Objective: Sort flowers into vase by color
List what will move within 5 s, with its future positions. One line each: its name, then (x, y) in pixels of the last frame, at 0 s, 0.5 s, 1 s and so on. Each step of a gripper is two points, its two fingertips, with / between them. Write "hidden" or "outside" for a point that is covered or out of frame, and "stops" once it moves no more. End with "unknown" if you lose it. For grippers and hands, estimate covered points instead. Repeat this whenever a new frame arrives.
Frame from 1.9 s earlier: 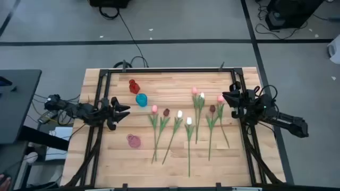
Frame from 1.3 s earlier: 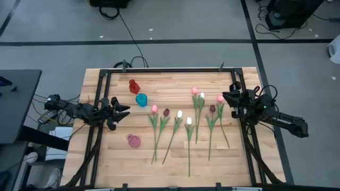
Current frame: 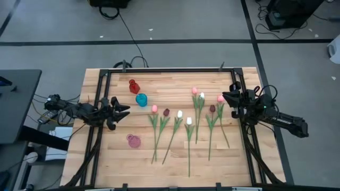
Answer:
dark red tulip: (211, 128) (211, 128) (211, 128) (211, 128) (211, 128) (211, 128) (211, 128) (211, 128) (209, 127) (203, 112) (173, 103)
white tulip: (200, 114) (200, 114) (200, 114) (200, 114) (200, 114) (200, 114) (200, 114) (200, 114) (198, 114) (193, 116) (193, 116)
robot's left gripper: (130, 107)/(129, 112) (128, 105)/(128, 110) (127, 100)/(127, 104) (125, 97)/(126, 102) (131, 94)/(134, 99) (135, 94)/(139, 99) (136, 94)/(139, 100) (137, 95)/(140, 101) (137, 95)/(140, 101) (133, 103)/(135, 110) (128, 99)/(130, 106)
robot's right gripper: (223, 95)/(222, 92) (224, 93)/(224, 91) (227, 89)/(227, 86) (223, 88)/(223, 87) (203, 100)/(204, 99) (211, 121)/(216, 119) (213, 132)/(217, 129) (210, 134)/(215, 132) (211, 134)/(212, 134) (204, 118)/(204, 118) (171, 109)/(171, 108)

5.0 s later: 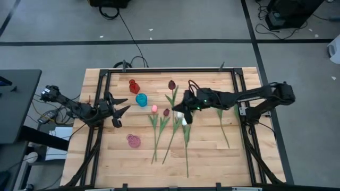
dark red tulip: (173, 103) (151, 87) (141, 76) (141, 74) (140, 79) (144, 91) (145, 91) stops
robot's right gripper: (171, 109)/(171, 108) (148, 94)/(148, 94) (139, 80)/(139, 80) (141, 80)/(141, 79) (140, 85)/(140, 85) (144, 95)/(144, 89) (149, 96)/(149, 86) (163, 94)/(165, 82) (207, 107)/(213, 100) (230, 112)/(236, 108) (231, 108)/(237, 103)

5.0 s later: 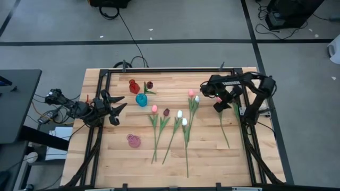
dark red tulip: (239, 117) (239, 117) (239, 117) (231, 112) (202, 110) (195, 114) (195, 117) (193, 116) (194, 116) (181, 98) (160, 77)
robot's right gripper: (231, 108)/(237, 103) (233, 108)/(236, 104) (236, 108)/(238, 106) (226, 104)/(226, 104) (190, 101)/(191, 100) (196, 107)/(199, 102) (195, 119)/(198, 115) (194, 119)/(197, 116) (196, 119)/(197, 119) (183, 101)/(183, 100) (157, 77)/(157, 77)

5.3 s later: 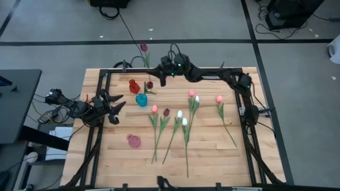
dark red tulip: (147, 90) (147, 90) (146, 92) (146, 92) (146, 92) (144, 93) (137, 96) stops
dark red tulip: (147, 64) (137, 64) (134, 75) (137, 77) (140, 78) (143, 80) stops
dark red tulip: (160, 132) (160, 132) (160, 132) (160, 132) (160, 132) (160, 132) (160, 132) (160, 132) (161, 132) (163, 130) (171, 116)
pink tulip: (155, 129) (155, 129) (155, 129) (155, 129) (155, 129) (155, 129) (155, 129) (155, 129) (155, 129) (157, 129) (163, 127)
white tulip: (174, 133) (174, 133) (174, 133) (174, 133) (174, 133) (174, 133) (174, 133) (174, 133) (174, 133) (177, 133) (188, 133)
white tulip: (186, 143) (186, 143) (186, 143) (186, 143) (186, 143) (186, 143) (186, 143) (186, 143) (186, 143) (188, 142) (197, 140)
robot's right gripper: (146, 72)/(146, 72) (137, 72)/(137, 72) (134, 80)/(134, 80) (135, 85)/(135, 84) (143, 91)/(142, 85) (156, 89)/(156, 82) (166, 112)/(169, 107) (160, 123)/(164, 120) (161, 122)/(165, 119) (164, 120)/(166, 119) (163, 106)/(164, 105)

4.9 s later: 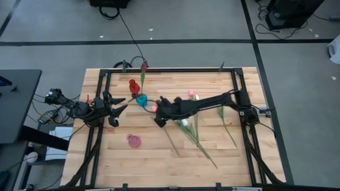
dark red tulip: (173, 119) (162, 104) (156, 92) (152, 87) (146, 87) (141, 90) (144, 88) stops
robot's right gripper: (164, 110)/(165, 110) (153, 98)/(153, 97) (156, 85)/(156, 85) (155, 81)/(155, 80) (145, 82)/(145, 81) (140, 89)/(140, 87) (143, 96)/(146, 88) (176, 103)/(181, 98) (214, 121)/(218, 117) (221, 126)/(225, 123) (223, 124)/(223, 123)

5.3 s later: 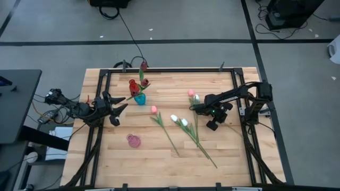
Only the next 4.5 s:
pink tulip: (222, 118) (196, 110) (171, 101) (156, 102) (148, 109) (140, 115) (138, 119) (137, 123) stops
robot's right gripper: (223, 121)/(223, 121) (204, 113)/(204, 113) (165, 102)/(165, 102) (153, 115)/(153, 115) (137, 126)/(137, 126) (135, 128)/(135, 127) (133, 135)/(132, 130) (152, 134)/(152, 127) (164, 129)/(166, 124) (163, 129)/(165, 124)

